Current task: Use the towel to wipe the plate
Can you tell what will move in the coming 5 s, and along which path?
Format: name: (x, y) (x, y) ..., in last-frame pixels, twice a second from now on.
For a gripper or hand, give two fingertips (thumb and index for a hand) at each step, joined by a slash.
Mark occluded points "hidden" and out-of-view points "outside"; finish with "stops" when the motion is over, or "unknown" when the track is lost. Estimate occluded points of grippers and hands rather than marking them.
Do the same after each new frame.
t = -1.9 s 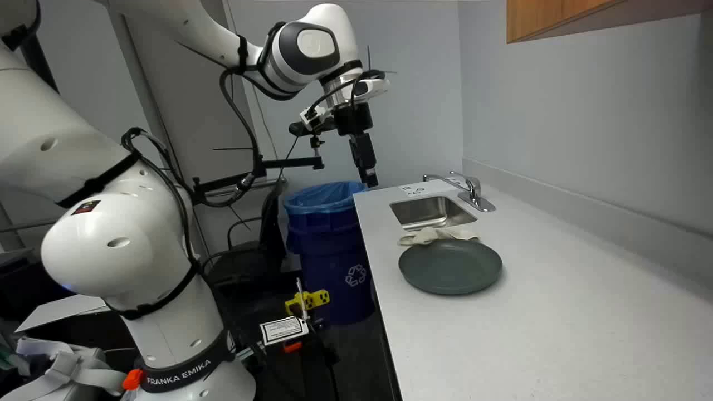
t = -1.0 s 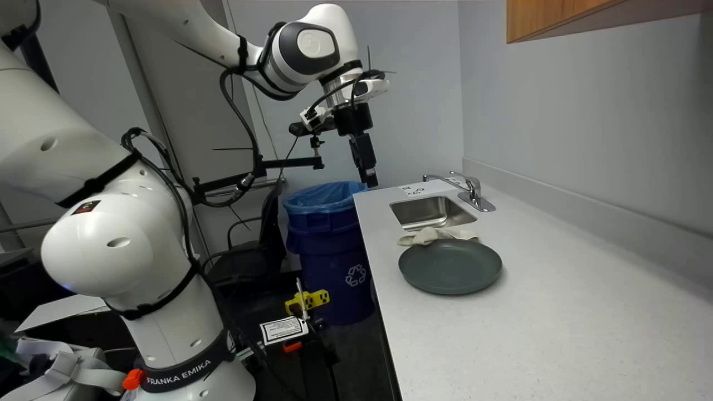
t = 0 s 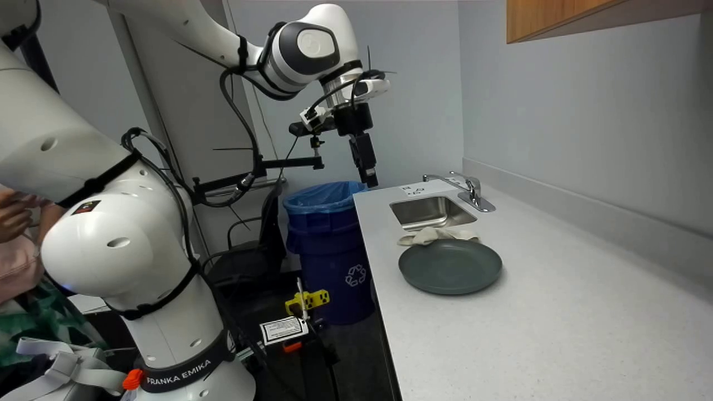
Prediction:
human hand: (22, 194)/(36, 199) outside outside outside outside outside (19, 202)/(22, 211) (63, 206)/(71, 205) outside outside outside
gripper: (374, 185)/(368, 182) (375, 186)/(368, 182) (412, 161)/(401, 157) (425, 164)/(413, 158) (424, 163)/(413, 157) (424, 163)/(413, 157) (424, 163)/(413, 157) (425, 164)/(413, 158) (431, 184)/(419, 176) (433, 212)/(422, 201) (434, 227)/(422, 215)

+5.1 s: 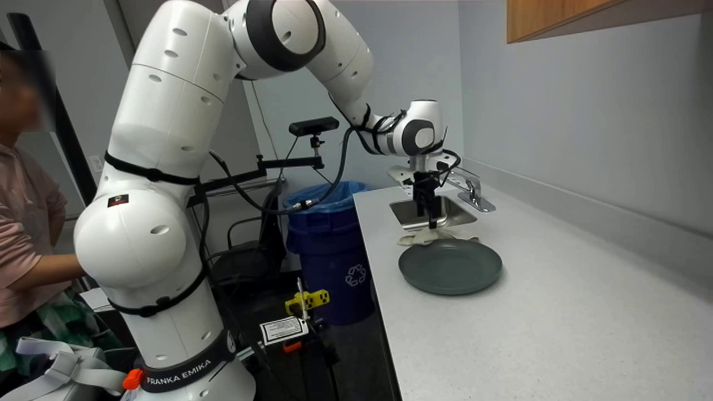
cream towel: (438, 236) (440, 236) (444, 234) (448, 232) (448, 219) (446, 207) (444, 194) (433, 218) (428, 245) (429, 255) (439, 254)
human hand: outside outside outside outside outside outside (13, 227)/(47, 234) (51, 258)/(79, 266) (87, 275)/(105, 285) outside outside
gripper: (433, 228)/(422, 217) (434, 236)/(423, 225) (442, 242)/(434, 234) (445, 237)/(443, 235) (448, 218)/(447, 217) (451, 190)/(449, 189) (445, 183)/(443, 182) (432, 210)/(431, 208) (429, 237)/(428, 236) (426, 258)/(425, 256) (434, 249)/(433, 248)

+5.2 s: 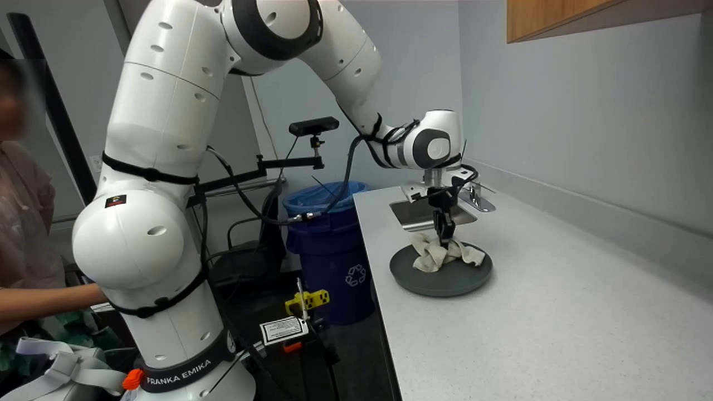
cream towel: (444, 252) (466, 261) (463, 264) (453, 260) (454, 252) (465, 257) (454, 261) (445, 256) (454, 252) (461, 261) (454, 267)
human hand: outside (90, 271)/(109, 280) (70, 263)/(92, 277) (87, 263)/(105, 272) outside (68, 263)/(92, 274) (70, 260)/(93, 270) (87, 264)/(104, 272) (89, 271)/(109, 279) (77, 266)/(98, 277) (72, 265)/(95, 277)
gripper: (444, 250)/(443, 248) (473, 258)/(471, 257) (465, 262)/(464, 261) (448, 259)/(447, 258) (452, 243)/(451, 242) (470, 254)/(468, 253) (454, 261)/(453, 260) (435, 250)/(434, 249) (452, 246)/(451, 245) (466, 258)/(464, 257) (449, 269)/(448, 268)

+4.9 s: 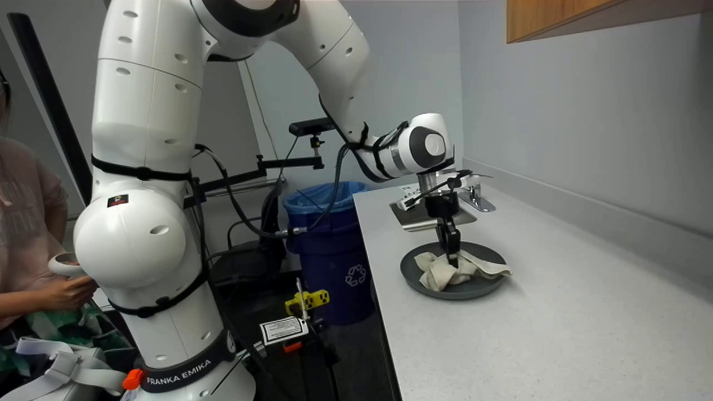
cream towel: (458, 268) (444, 262) (458, 250) (468, 261) (452, 264) (446, 246) (472, 251) (472, 261) (447, 260) (450, 229) (453, 204)
human hand: (72, 265)/(95, 277) outside (95, 275)/(113, 284) (75, 266)/(97, 278) (85, 263)/(103, 271) outside (70, 261)/(90, 270) (49, 255)/(77, 266) (60, 238)/(82, 248) outside outside
gripper: (455, 267)/(454, 266) (441, 259)/(440, 258) (457, 245)/(456, 244) (472, 255)/(470, 254) (451, 263)/(450, 262) (442, 242)/(441, 241) (470, 244)/(469, 243) (473, 255)/(472, 255) (445, 255)/(445, 254) (450, 221)/(449, 220) (454, 196)/(453, 194)

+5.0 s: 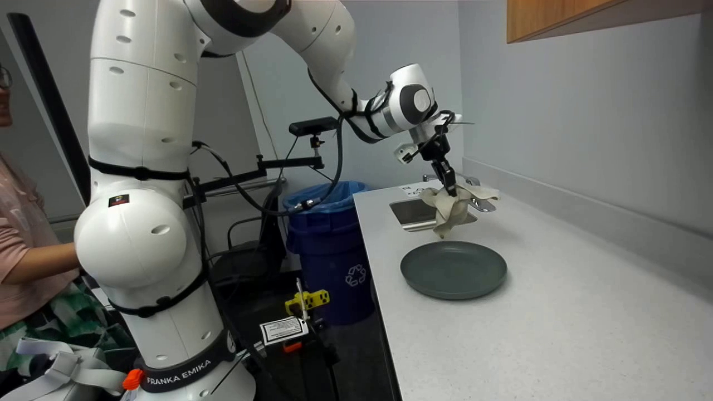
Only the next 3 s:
cream towel: (453, 204) (458, 229) stops
gripper: (454, 196)/(453, 194) (458, 205)/(453, 200) (459, 207)/(447, 199) (454, 202)/(439, 198) (444, 192)/(428, 189) (421, 176)/(407, 173) (418, 176)/(403, 174)

